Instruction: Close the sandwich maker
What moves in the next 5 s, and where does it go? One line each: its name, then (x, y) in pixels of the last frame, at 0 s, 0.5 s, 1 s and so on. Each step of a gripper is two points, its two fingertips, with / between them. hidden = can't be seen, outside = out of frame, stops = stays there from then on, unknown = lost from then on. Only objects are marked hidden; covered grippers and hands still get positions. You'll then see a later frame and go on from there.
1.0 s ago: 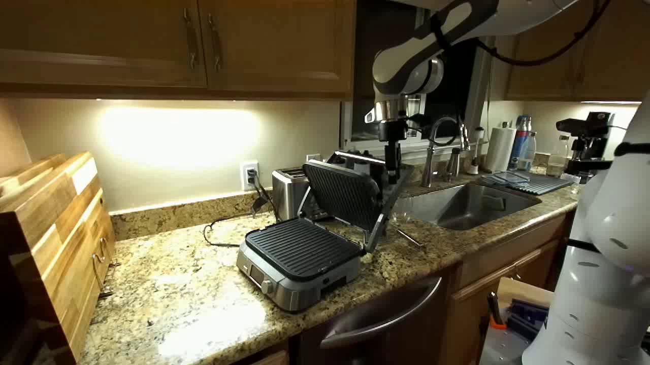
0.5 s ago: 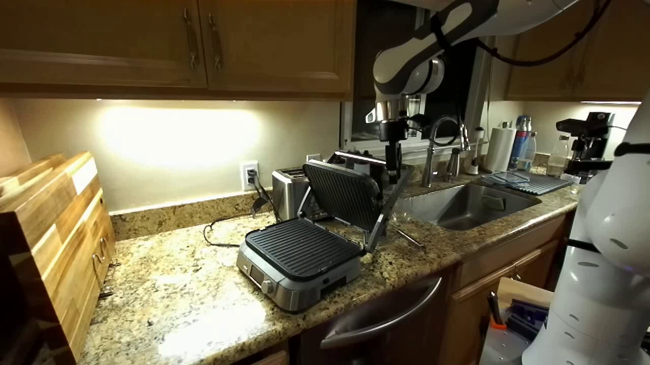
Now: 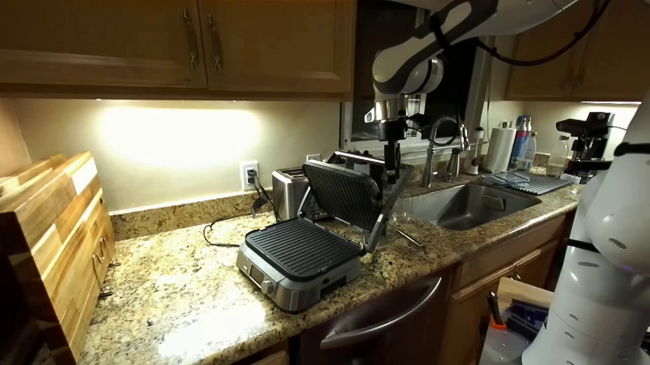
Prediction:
silver sandwich maker: (319, 235) (319, 235) (319, 235) (319, 235) (319, 235) (319, 235) (318, 235) (315, 235) (309, 236) (305, 240) (303, 246)
gripper: (396, 178)/(392, 183) (372, 157)/(369, 162) (375, 142)/(369, 148) (391, 144)/(384, 151) (388, 161)/(380, 168) (386, 167)/(379, 173) (384, 166)/(381, 168) (377, 161)/(374, 164) (345, 168)/(343, 171) (306, 187)/(305, 189) (291, 207)/(291, 207)

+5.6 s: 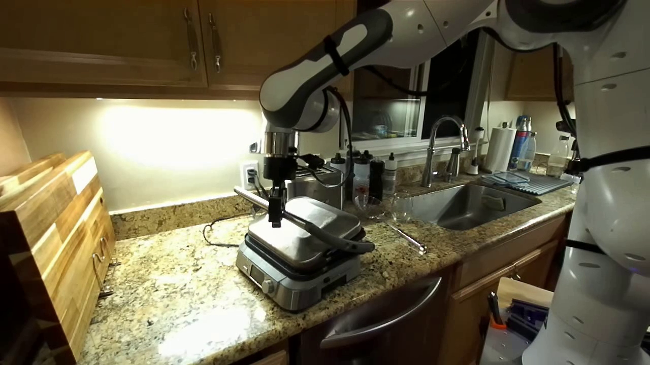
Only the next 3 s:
gripper: (278, 231)/(277, 232) (276, 232)/(275, 233) (275, 226)/(274, 227) (273, 220)/(270, 225) (269, 204)/(265, 211) (290, 185)/(285, 190) (334, 160)/(325, 165)

